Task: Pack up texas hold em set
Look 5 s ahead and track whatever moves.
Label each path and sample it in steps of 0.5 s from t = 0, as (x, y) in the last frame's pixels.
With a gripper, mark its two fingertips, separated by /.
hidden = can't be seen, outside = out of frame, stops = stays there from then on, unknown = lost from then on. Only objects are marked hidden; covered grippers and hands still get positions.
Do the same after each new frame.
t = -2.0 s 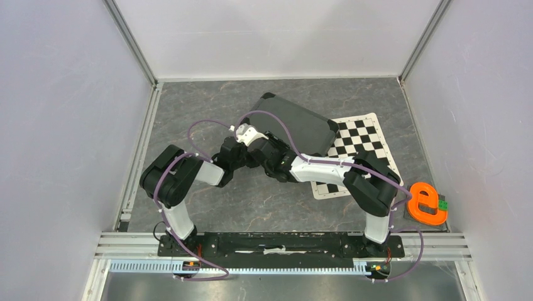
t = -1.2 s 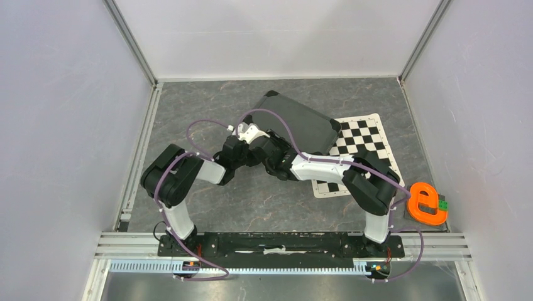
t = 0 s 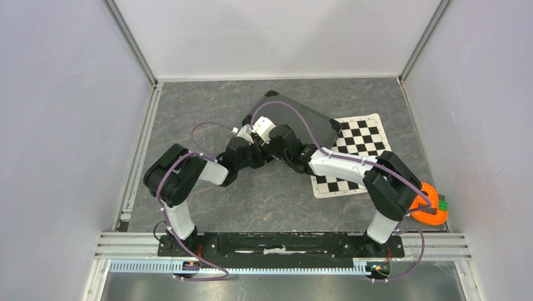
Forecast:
robot's right gripper: (274, 147)/(281, 139) (274, 146)/(280, 139) (274, 144)/(280, 138) (277, 142)/(282, 138) (283, 140)/(285, 139) stops

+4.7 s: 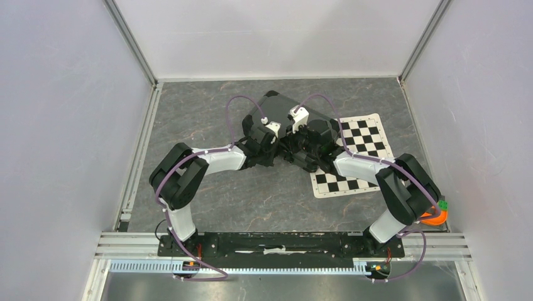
robot's right gripper: (281, 140)/(282, 139) (280, 139)/(281, 138) (284, 136)/(284, 136) (293, 129)/(309, 124) (297, 107)/(314, 101) (293, 109)/(306, 104) stops

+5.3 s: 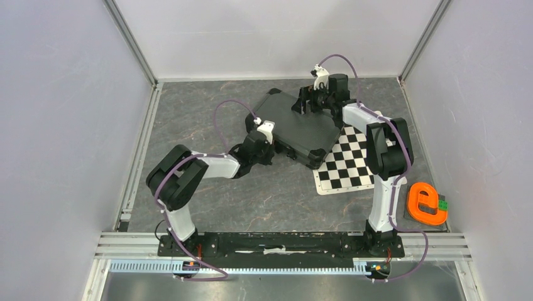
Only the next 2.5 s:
robot's left gripper: (273, 153)/(273, 153) (246, 141)/(256, 142) (208, 148)/(231, 146) (182, 153)/(204, 150) (186, 146)/(207, 143) (187, 145)/(208, 143)
robot's right gripper: (292, 108)/(307, 103) (326, 100)/(347, 98) (354, 148)/(377, 151) (353, 147)/(377, 145) (355, 147)/(379, 145) (359, 147)/(384, 148)

